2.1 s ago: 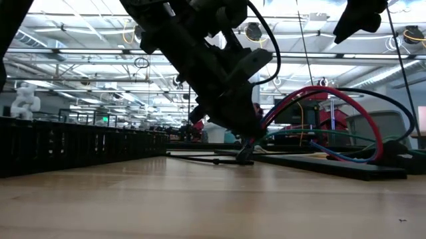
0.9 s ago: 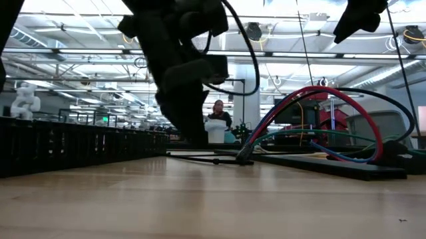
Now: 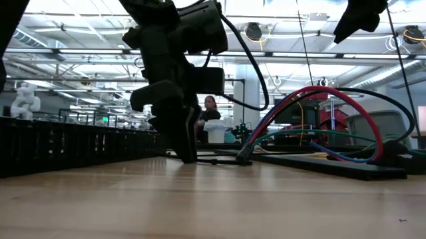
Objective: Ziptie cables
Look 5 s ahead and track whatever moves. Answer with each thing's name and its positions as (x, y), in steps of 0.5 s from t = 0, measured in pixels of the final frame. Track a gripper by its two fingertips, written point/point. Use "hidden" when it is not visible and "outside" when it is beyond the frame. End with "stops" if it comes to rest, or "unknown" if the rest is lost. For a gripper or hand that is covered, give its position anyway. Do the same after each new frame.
black zip tie: (212, 161) (210, 160) (207, 157) (203, 152) (200, 151) (216, 134) (230, 104) (166, 167) stops
robot's left gripper: (192, 163)/(188, 165) (195, 163)/(192, 165) (198, 159)/(198, 159) (192, 151)/(192, 151) (176, 151)/(176, 151) (205, 130)/(205, 130) (226, 91)/(226, 91) (238, 88)/(238, 88) (165, 135)/(165, 135) (177, 141)/(178, 126) (167, 156)/(172, 149)

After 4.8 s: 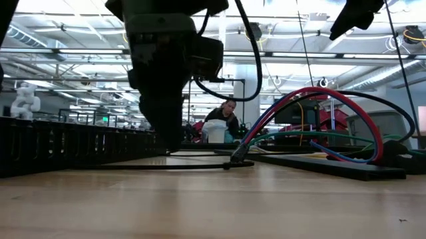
multicolored cable bundle: (318, 129) (318, 129) (318, 129) (319, 128) (319, 127) (319, 127) (311, 126) (304, 127) stops
black zip tie: (166, 167) (166, 167) (180, 164) (199, 152) (208, 123) (225, 101) (229, 107) (230, 111) stops
robot's left gripper: (175, 150)/(179, 143) (158, 177)/(159, 179) (157, 191)/(157, 191) (188, 155)/(188, 155) (202, 138)/(202, 138) (230, 102)/(230, 102) (230, 107)/(230, 107) (225, 112)/(225, 112) stops
robot's right gripper: (331, 32)/(331, 39) (331, 32)/(331, 39) (331, 32)/(330, 39) (331, 32)/(330, 38) (331, 32)/(330, 38) (338, 30)/(334, 40) (336, 13)/(323, 38) (308, 29)/(293, 34) (283, 62)/(262, 62) (287, 50)/(279, 55) (271, 76)/(278, 84)

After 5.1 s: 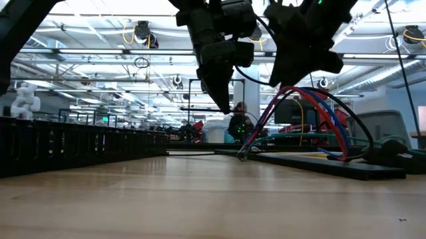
multicolored cable bundle: (304, 127) (304, 127) (305, 127) (306, 132) (308, 132) (308, 130) (306, 126) (299, 118) (292, 108) (282, 93) (265, 74)
black zip tie: (230, 112) (233, 111) (238, 110) (238, 110) (239, 123) (236, 143) (230, 136) (220, 121) (210, 103) (204, 86) (204, 56)
robot's left gripper: (225, 113)/(225, 113) (229, 112)/(229, 112) (234, 110)/(234, 110) (235, 110)/(235, 110) (240, 105)/(241, 104) (231, 89)/(233, 86) (202, 74)/(203, 71) (170, 101)/(173, 96) (175, 91)/(177, 85) (177, 86)/(179, 81) (176, 71)/(179, 65)
robot's right gripper: (271, 87)/(280, 92) (258, 95)/(266, 101) (267, 107)/(275, 113) (279, 127)/(283, 129) (283, 128)/(283, 128) (278, 123)/(278, 123) (273, 120)/(273, 120) (262, 102)/(262, 102) (253, 72)/(253, 72) (246, 50)/(246, 50) (246, 19)/(246, 20)

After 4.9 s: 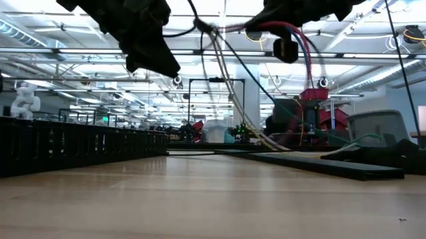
multicolored cable bundle: (270, 78) (248, 51) (228, 12) hidden hidden (228, 3) (239, 3) (232, 5) (234, 6) (229, 7) (231, 7)
black zip tie: (204, 63) (204, 35) hidden hidden hidden hidden hidden hidden hidden hidden hidden
robot's left gripper: (177, 77)/(180, 71) (178, 43)/(181, 37) (185, 4)/outside (186, 5)/outside (186, 5)/outside outside outside outside outside outside outside
robot's right gripper: (245, 26)/(245, 26) outside outside outside outside outside outside outside outside outside outside

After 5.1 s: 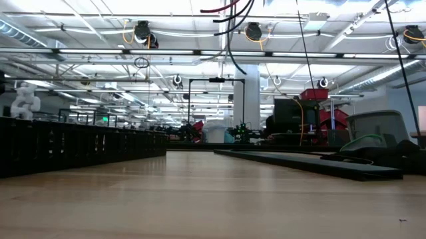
multicolored cable bundle: (232, 7) (228, 7) (227, 6) (222, 5) (220, 5) (222, 6) (222, 8) (224, 8) (224, 8) (223, 8) (220, 14)

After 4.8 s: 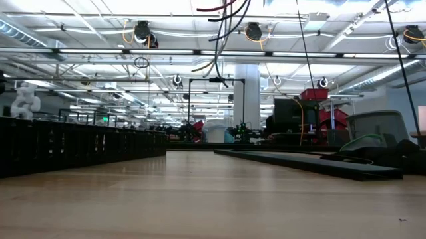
multicolored cable bundle: (223, 8) (215, 23) (206, 38) (217, 49) (226, 52) (229, 47) (227, 46) (219, 58) (229, 56) (236, 56) (229, 58)
black zip tie: hidden hidden (185, 8) (204, 8) (221, 6) (222, 4) (218, 3) (212, 5) (218, 5) (224, 5) (226, 3)

